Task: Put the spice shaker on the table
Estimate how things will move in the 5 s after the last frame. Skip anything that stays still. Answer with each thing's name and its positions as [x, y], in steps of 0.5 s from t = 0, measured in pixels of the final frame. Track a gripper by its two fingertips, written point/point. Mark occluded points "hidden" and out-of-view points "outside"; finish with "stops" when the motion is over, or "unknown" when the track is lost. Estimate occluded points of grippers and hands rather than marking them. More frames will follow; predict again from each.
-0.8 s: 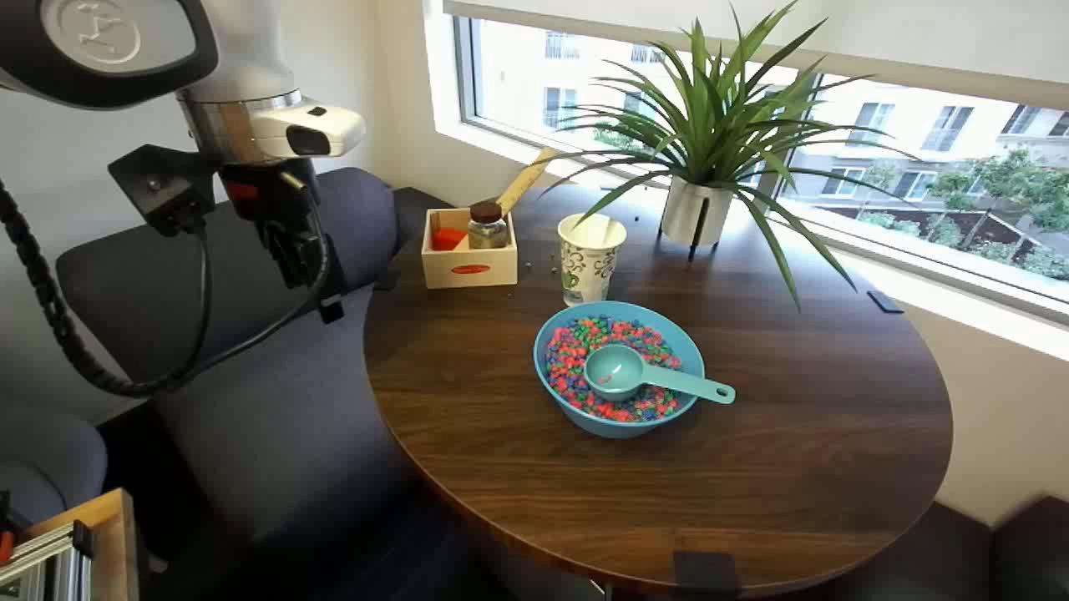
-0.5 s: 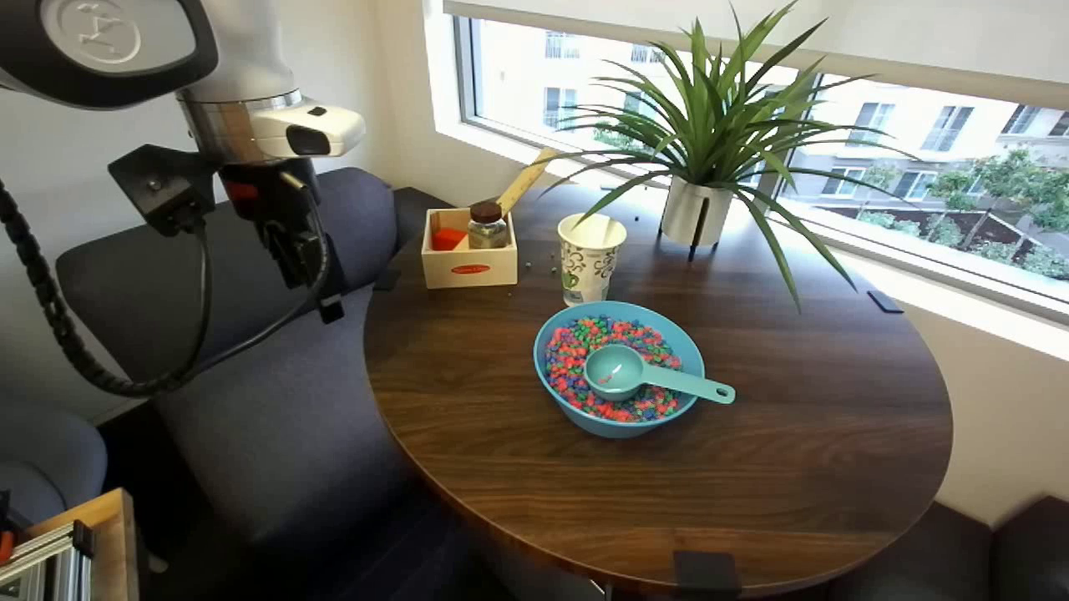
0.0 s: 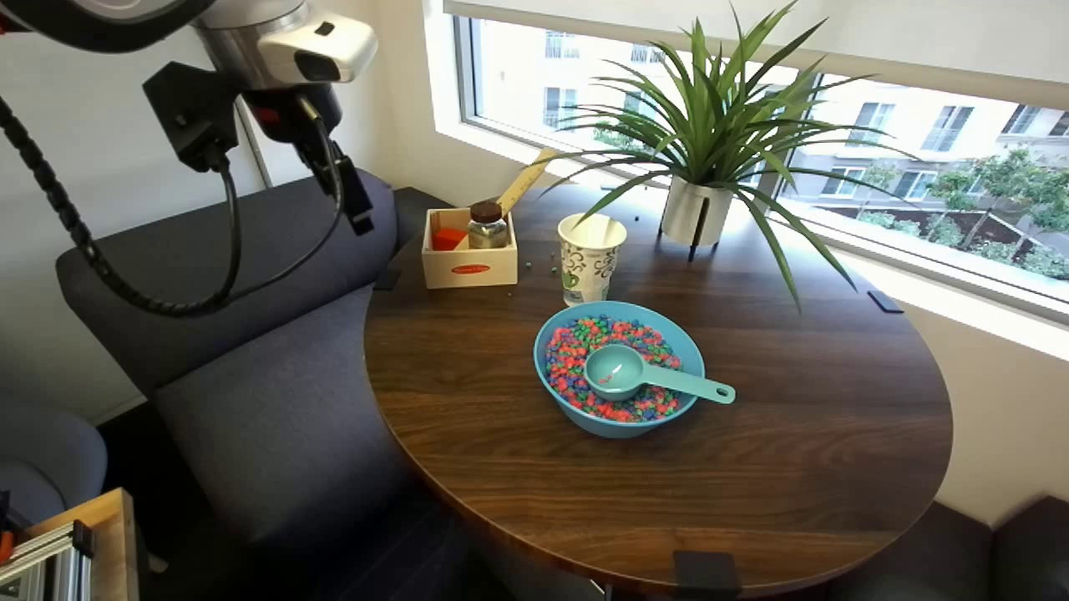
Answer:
spice shaker with brown lid: [488, 239] [488, 239] [488, 239] [488, 239] [488, 239] [488, 238] [489, 211] [507, 190] [504, 216] [482, 255] [488, 270]
gripper: [364, 233]/[334, 197] [441, 180]/[404, 157] [490, 193]/[455, 173] [511, 202]/[478, 184] [510, 231]/[482, 215] [501, 233]/[486, 222] [509, 210]/[495, 198] [526, 162]/[511, 149] [526, 213]/[513, 197] [496, 262]/[488, 243] [507, 262]/[499, 242]

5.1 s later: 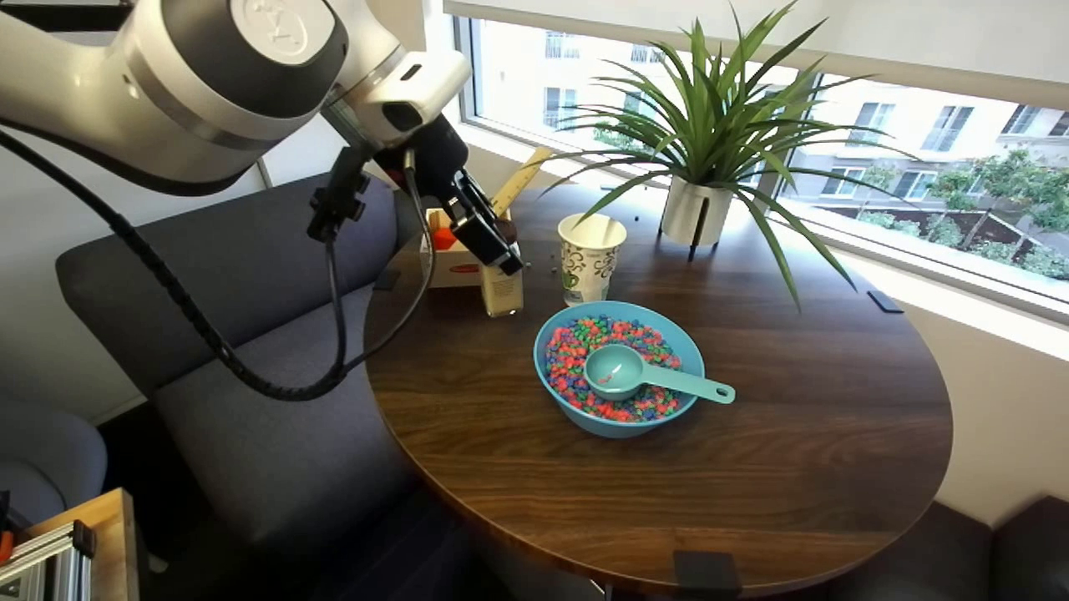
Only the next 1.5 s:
spice shaker with brown lid: [498, 274] [487, 290] [478, 307] [478, 307]
gripper: [516, 267]/[508, 247] [502, 290]/[496, 271] [492, 308]/[486, 280] [501, 250]/[495, 209]

